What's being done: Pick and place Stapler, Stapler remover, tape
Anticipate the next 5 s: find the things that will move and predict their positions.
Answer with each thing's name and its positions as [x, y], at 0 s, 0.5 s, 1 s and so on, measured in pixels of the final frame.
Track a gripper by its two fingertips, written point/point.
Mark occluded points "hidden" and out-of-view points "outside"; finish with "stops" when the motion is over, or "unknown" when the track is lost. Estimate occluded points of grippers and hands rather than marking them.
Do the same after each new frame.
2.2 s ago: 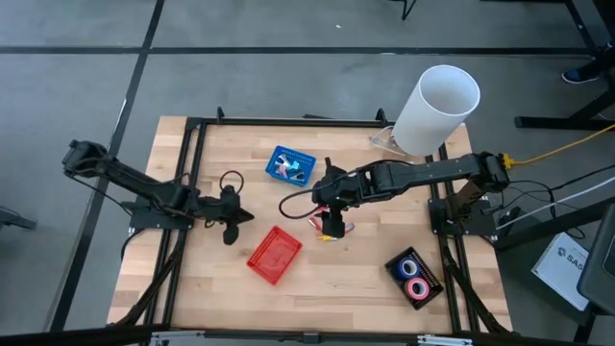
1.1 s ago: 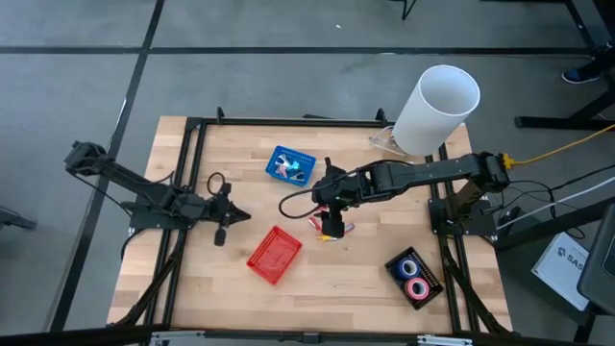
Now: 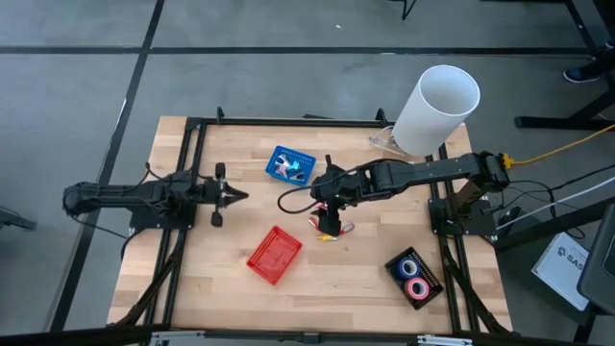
robot's right gripper: [312, 213]/[315, 198] [314, 213]/[317, 198] [314, 213]/[317, 199] [314, 213]/[317, 198] [314, 213]/[316, 197] [315, 213]/[316, 197] [309, 213]/[310, 198] [320, 244]/[318, 228] [332, 249]/[330, 234] [334, 252]/[332, 238] [330, 248]/[328, 234]

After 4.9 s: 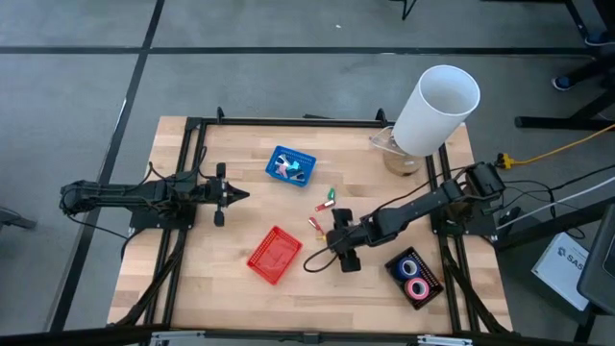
small yellow stapler remover: [326, 237] hidden hidden [311, 245] [278, 244] [274, 250] [275, 255] stops
robot's right gripper: [332, 252]/[330, 237] [330, 242]/[328, 229] [329, 242]/[329, 239] [315, 249]/[314, 246] [280, 240]/[278, 237] [270, 254]/[268, 252] [277, 254]/[274, 250] [276, 256]/[270, 245] [290, 241]/[284, 226] [314, 224]/[315, 209] [334, 219]/[345, 208]

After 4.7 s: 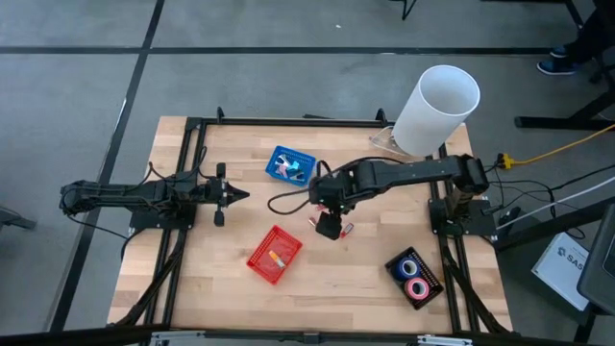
small pink and silver stapler: [346, 230] [346, 230] [346, 230] [346, 230] [346, 230] [346, 230] [346, 230] hidden [319, 224] [293, 215] [259, 220]
robot's right gripper: [324, 221]/[329, 207] [340, 217]/[351, 207] [343, 220]/[353, 210] [346, 233]/[343, 219] [342, 232]/[336, 218] [339, 228]/[334, 214] [344, 234]/[339, 221] [351, 235]/[346, 227] [330, 229]/[330, 226] [295, 220]/[297, 218] [256, 224]/[257, 221]

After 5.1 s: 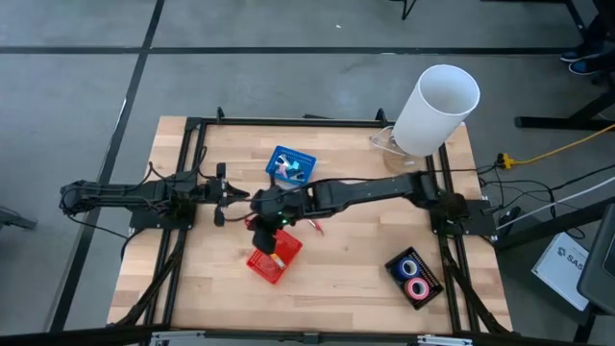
small pink and silver stapler: [252, 222] [248, 232] hidden hidden hidden hidden [257, 254] hidden [268, 253] stops
robot's right gripper: [250, 226]/[251, 223] [253, 238]/[254, 235] [272, 247]/[274, 242] [271, 257]/[272, 251] [269, 260]/[272, 248] [258, 261]/[261, 246] [246, 264]/[249, 248] [254, 248]/[257, 233] [274, 220]/[278, 205] [303, 214]/[308, 199] [311, 230]/[316, 217]

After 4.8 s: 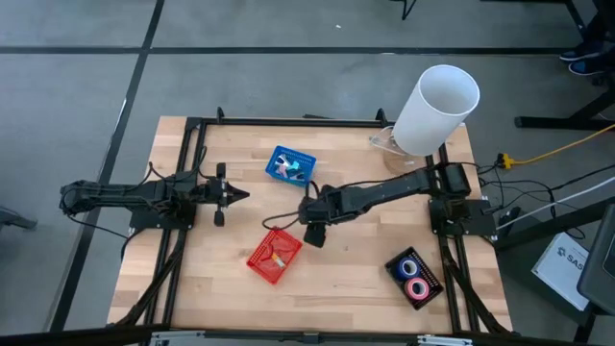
robot's right gripper: [310, 225]/[315, 211] [312, 226]/[318, 214] [313, 229]/[319, 217] [315, 224]/[317, 221] [312, 217]/[314, 214] [289, 210]/[290, 207] [269, 231]/[270, 228] [276, 238]/[277, 236] [279, 241]/[279, 238] [275, 245]/[276, 241] [272, 248]/[274, 237]

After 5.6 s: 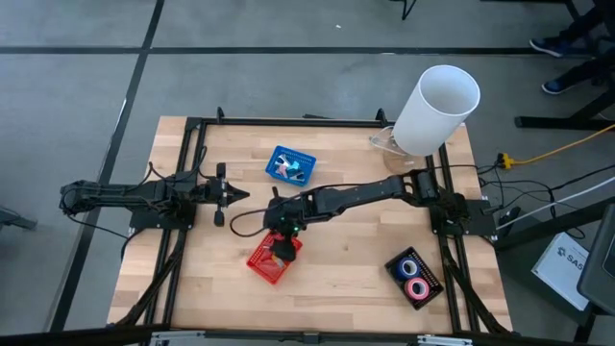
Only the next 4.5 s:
robot's right gripper: [270, 250]/[271, 235] [274, 250]/[272, 233] [281, 247]/[278, 230] [280, 250]/[275, 233] [301, 245]/[296, 227] [318, 230]/[314, 213] [317, 211]/[313, 194] [325, 208]/[320, 193] [328, 209]/[322, 194] [327, 213]/[321, 199]

